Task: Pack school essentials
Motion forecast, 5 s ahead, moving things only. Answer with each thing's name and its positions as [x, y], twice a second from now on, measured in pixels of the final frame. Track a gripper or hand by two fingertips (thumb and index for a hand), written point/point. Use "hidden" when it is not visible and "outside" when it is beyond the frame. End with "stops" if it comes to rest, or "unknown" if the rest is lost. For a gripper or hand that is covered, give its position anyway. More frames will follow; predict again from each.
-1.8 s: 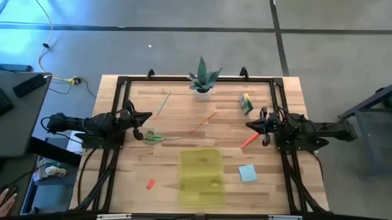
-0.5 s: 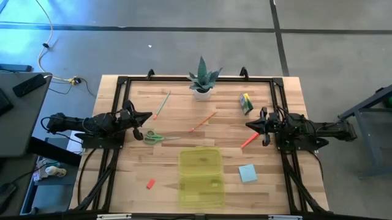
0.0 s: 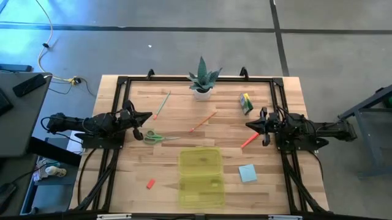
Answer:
human hand: outside outside outside outside outside outside outside [48, 199]/[59, 193] [45, 201]/[56, 193] [41, 204]/[51, 195] [36, 207]/[46, 196]
robot's right gripper: [245, 124]/[245, 124] [245, 124]/[245, 124] [245, 124]/[245, 124] [245, 124]/[245, 124] [245, 124]/[245, 124] [249, 117]/[249, 117] [251, 113]/[251, 111] [244, 122]/[246, 116] [246, 121]/[247, 114] [254, 130]/[253, 124] [252, 141]/[250, 135]

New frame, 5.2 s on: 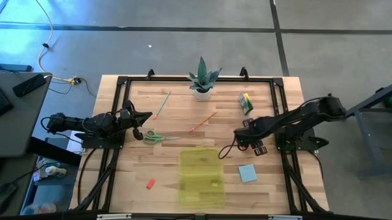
red marker: [250, 140] hidden hidden hidden hidden [212, 162] [209, 170] [204, 185] [204, 189] stops
robot's right gripper: [252, 143]/[250, 137] [254, 143]/[252, 137] [253, 141]/[253, 140] [250, 140]/[250, 139] [240, 140]/[240, 139] [210, 152]/[210, 152] [200, 176]/[200, 176] [201, 187]/[201, 186] [208, 192]/[208, 191] [210, 193]/[209, 188] [209, 177]/[208, 171]

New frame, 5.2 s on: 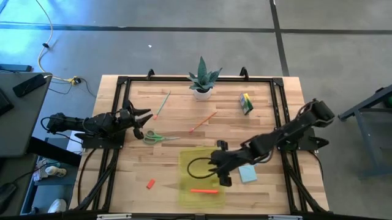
robot's left gripper: [151, 110]/[152, 115] [150, 108]/[153, 116] [145, 103]/[148, 111] [146, 103]/[149, 111] [157, 115]/[157, 124] [151, 124]/[150, 132] [150, 127]/[149, 135] [148, 130]/[148, 137] [151, 126]/[150, 133] stops
robot's right gripper: [209, 170]/[208, 164] [214, 155]/[214, 149] [225, 147]/[226, 141] [227, 142]/[229, 136] stops

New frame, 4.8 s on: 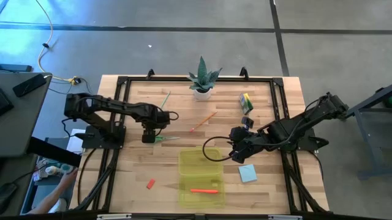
green scissors: [159, 138] [159, 138] [160, 139] [164, 134] [174, 145] [184, 156] [194, 175] [198, 188] [197, 191] [198, 193] [198, 194]
human hand: [64, 173]/[74, 167] [65, 173]/[75, 167] [48, 208]/[58, 201] outside outside outside outside outside outside outside outside
robot's left gripper: [152, 124]/[151, 131] [151, 127]/[150, 133] [150, 131]/[150, 132] [154, 129]/[154, 129] [164, 131]/[164, 131] [179, 147]/[179, 148] [187, 168]/[187, 169] [188, 183]/[188, 184] [187, 188]/[187, 189] [185, 186]/[186, 189] [183, 181]/[183, 183]
robot's right gripper: [227, 142]/[229, 136] [227, 142]/[229, 136] [227, 142]/[229, 136] [227, 142]/[229, 136] [227, 142]/[229, 136] [227, 139]/[229, 133] [226, 134]/[229, 129] stops

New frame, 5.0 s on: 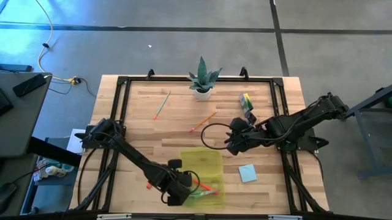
orange pencil: [203, 122] [203, 122] [203, 122] [203, 122] [203, 122] [203, 122] [203, 122] hidden hidden [207, 128] [208, 129]
robot's left gripper: [183, 181]/[183, 183] [170, 154]/[170, 155] [160, 138]/[160, 138] [153, 128]/[153, 128] [153, 120]/[153, 120] [163, 115]/[163, 115] [162, 114]/[162, 115] [160, 112]/[160, 112] [157, 107]/[158, 108] stops
robot's right gripper: [226, 133]/[229, 128] [222, 127]/[225, 122] [215, 117]/[218, 112] [204, 111]/[206, 105] [197, 119]/[198, 112] [191, 121]/[191, 114] [192, 131]/[190, 124] [192, 134]/[190, 127] [192, 134]/[191, 128] [193, 134]/[193, 132] [195, 132]/[195, 132]

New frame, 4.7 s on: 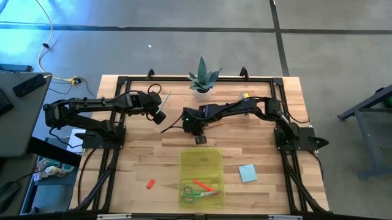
orange pencil: [207, 128] [208, 130] [207, 133] [203, 149] [202, 174] [203, 186] [206, 189] [207, 191] [205, 190] stops
robot's right gripper: [193, 133]/[193, 132] [195, 132]/[195, 131] [190, 136]/[190, 135] [183, 152]/[183, 151] [183, 162]/[183, 162] [186, 172]/[186, 172] [188, 179]/[188, 178] [189, 183]/[190, 181] [189, 184]/[190, 179] [193, 164]/[195, 159] [199, 141]/[202, 136]

